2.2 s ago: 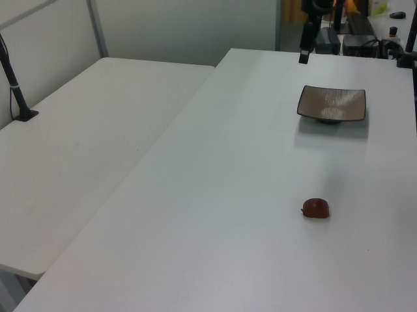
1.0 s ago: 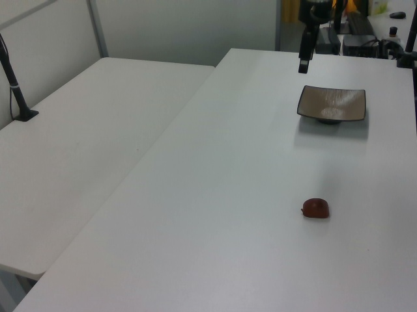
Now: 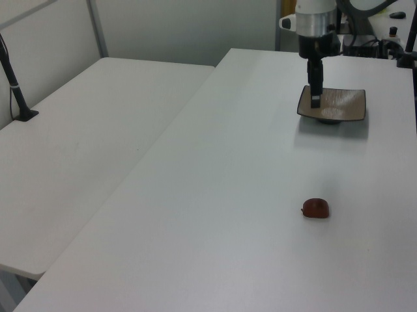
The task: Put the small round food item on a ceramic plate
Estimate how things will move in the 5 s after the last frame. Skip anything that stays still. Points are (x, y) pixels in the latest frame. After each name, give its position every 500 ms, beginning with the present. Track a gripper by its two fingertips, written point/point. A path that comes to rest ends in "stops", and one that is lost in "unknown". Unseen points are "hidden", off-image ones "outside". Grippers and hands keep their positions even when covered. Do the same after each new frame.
small round dark red fruit: (315, 208) (315, 208) (315, 208) (315, 208) (315, 208) (315, 208) (315, 206) (312, 182) (314, 124) (319, 75) (322, 59)
gripper: (313, 93)/(315, 108) (328, 123)/(333, 142) (326, 159)/(328, 180) (321, 185)/(322, 207) (320, 195)/(322, 217) (321, 204)/(323, 219) (317, 209)/(318, 215) (313, 194)/(313, 197) (315, 123)/(315, 125) (320, 80)/(320, 81) (325, 63)/(325, 65)

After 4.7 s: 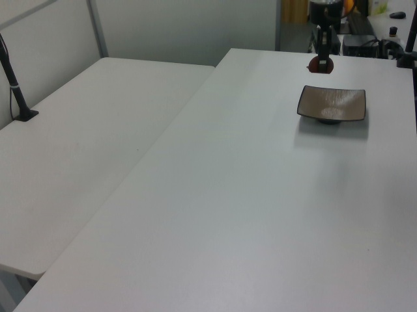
small round dark red fruit: (321, 65) (324, 52) (329, 62) (327, 85) (327, 101) (328, 108) (329, 112) stops
gripper: (322, 70)/(322, 72) (325, 57)/(325, 58) (330, 66)/(330, 68) (328, 90)/(328, 91) (328, 106)/(328, 108) (329, 112)/(329, 114) (330, 103)/(330, 115) (328, 98)/(328, 110) (331, 47)/(329, 57) (326, 32)/(320, 41) (315, 48)/(311, 59)

